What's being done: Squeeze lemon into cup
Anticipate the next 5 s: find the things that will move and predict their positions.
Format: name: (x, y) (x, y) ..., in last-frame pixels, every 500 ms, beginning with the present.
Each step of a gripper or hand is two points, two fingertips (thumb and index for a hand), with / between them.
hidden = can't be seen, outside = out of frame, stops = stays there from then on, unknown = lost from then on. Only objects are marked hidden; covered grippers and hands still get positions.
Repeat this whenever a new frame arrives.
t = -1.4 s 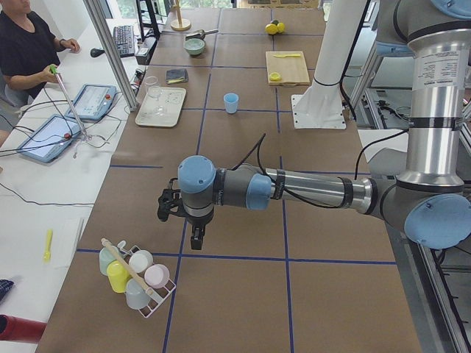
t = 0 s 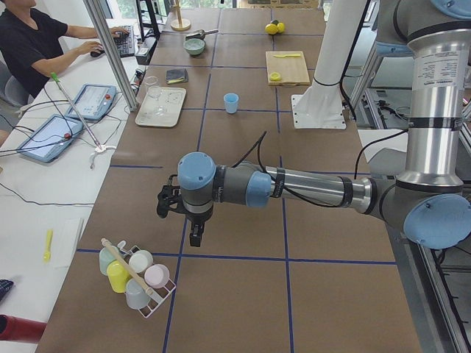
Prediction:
robot's left gripper: (198, 241)/(203, 215) (197, 240)/(202, 214) (198, 238)/(203, 211) (196, 232)/(202, 206) (194, 223)/(201, 197) (193, 219)/(201, 194) stops
robot's right gripper: (224, 6)/(221, 1) (222, 23)/(221, 18) (233, 40)/(235, 35) (254, 60)/(255, 54) (274, 76)/(273, 68) (278, 80)/(277, 72) (278, 83)/(277, 75) (278, 83)/(276, 75) (277, 82)/(276, 75) stops

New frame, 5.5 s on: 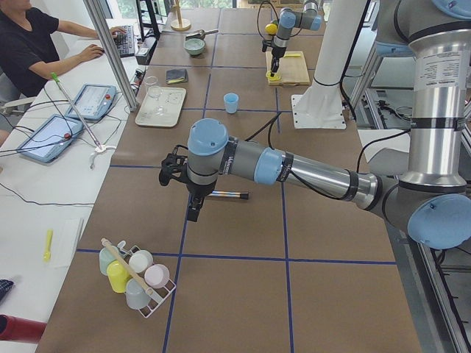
yellow lemon slice: (272, 75) (273, 72) (270, 71) (260, 74) (251, 77) (241, 84) (233, 92) hidden hidden hidden hidden
hand on the right: (116, 36)/(126, 32) (108, 39)/(116, 35) (102, 40)/(108, 37) outside outside outside outside outside outside outside outside
robot's left gripper: (193, 218)/(201, 193) (193, 218)/(201, 193) (193, 219)/(201, 193) (194, 219)/(201, 194) (194, 221)/(201, 196) (194, 223)/(202, 197) (194, 224)/(201, 198) (193, 224)/(200, 199) (193, 224)/(200, 199) (197, 214)/(203, 190) (203, 193)/(210, 173)
robot's right gripper: (272, 78)/(272, 75) (273, 76)/(273, 73) (275, 72)/(275, 69) (272, 67)/(272, 64) (255, 78)/(255, 75) (237, 90)/(239, 86) (230, 98)/(232, 94) (230, 99)/(232, 94) (229, 98)/(233, 90) (224, 83)/(227, 75) (220, 60)/(221, 53)

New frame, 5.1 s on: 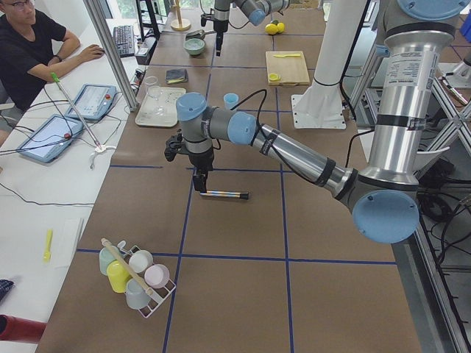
metal muddler with black tip: (224, 195) (224, 195) (224, 195) (224, 195) (224, 195) (224, 195) (224, 195) (218, 170) (210, 143) (206, 114) (210, 85)
robot's left gripper: (204, 192)/(210, 172) (219, 190)/(223, 171) (223, 196)/(226, 177) (220, 197)/(223, 180) (216, 201)/(219, 184) (216, 203)/(220, 186) (218, 201)/(221, 189) (217, 191)/(218, 186) (208, 162)/(210, 157) (201, 112)/(203, 108) (205, 81)/(207, 77)
robot's right gripper: (220, 58)/(221, 50) (220, 32)/(219, 26) (224, 16)/(222, 11) (225, 14)/(224, 9) (225, 13)/(224, 8) (225, 13)/(224, 8) (225, 13)/(223, 8) (224, 12)/(223, 8) (225, 12)/(223, 7) (225, 12)/(224, 7) (227, 10)/(227, 4)

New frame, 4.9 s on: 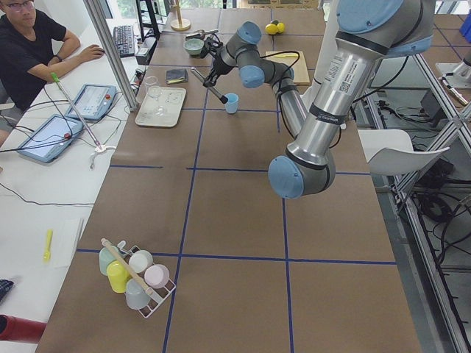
metal muddler with black tip: (209, 85) (213, 83) (218, 81) (222, 79) (224, 83) (225, 87) (226, 87) (226, 87) (219, 94) (212, 102) (208, 112)
hand on the left: (98, 48)/(105, 50) (97, 47)/(103, 49) (96, 46)/(102, 48) (95, 45)/(101, 47) (93, 44)/(100, 47) stops
robot's left gripper: (205, 87)/(206, 82) (213, 70)/(215, 66) (218, 76)/(220, 72) (218, 79)/(220, 75) (219, 81)/(221, 77) (222, 87)/(224, 84) (223, 92)/(225, 89) (224, 86)/(226, 82) (217, 70)/(220, 66) (208, 84)/(211, 80) (201, 114)/(204, 110)
robot's right gripper: (226, 10)/(226, 5) (234, 6)/(233, 1) stops

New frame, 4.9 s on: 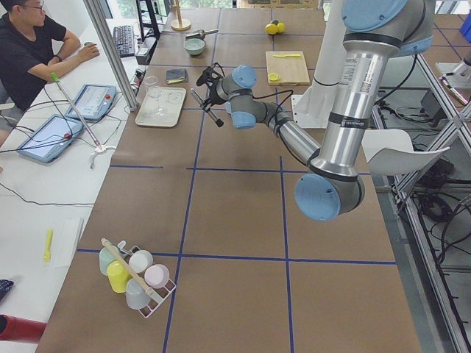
metal muddler with black tip: (207, 107) (214, 133) (222, 158) (228, 181) (229, 188) (229, 196) (229, 203) stops
robot's left gripper: (202, 108)/(205, 104) (204, 138)/(207, 133) (212, 167)/(214, 162) (224, 184)/(226, 179) (227, 190)/(228, 185) (227, 198)/(228, 193) (224, 206)/(225, 201) (217, 209)/(220, 193) (193, 193)/(198, 175) (182, 219)/(191, 197) (193, 251)/(201, 226)

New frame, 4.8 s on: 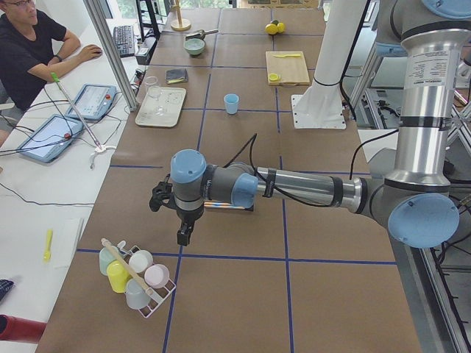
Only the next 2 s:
robot's left gripper: (186, 241)/(196, 217) (196, 252)/(203, 226) stops

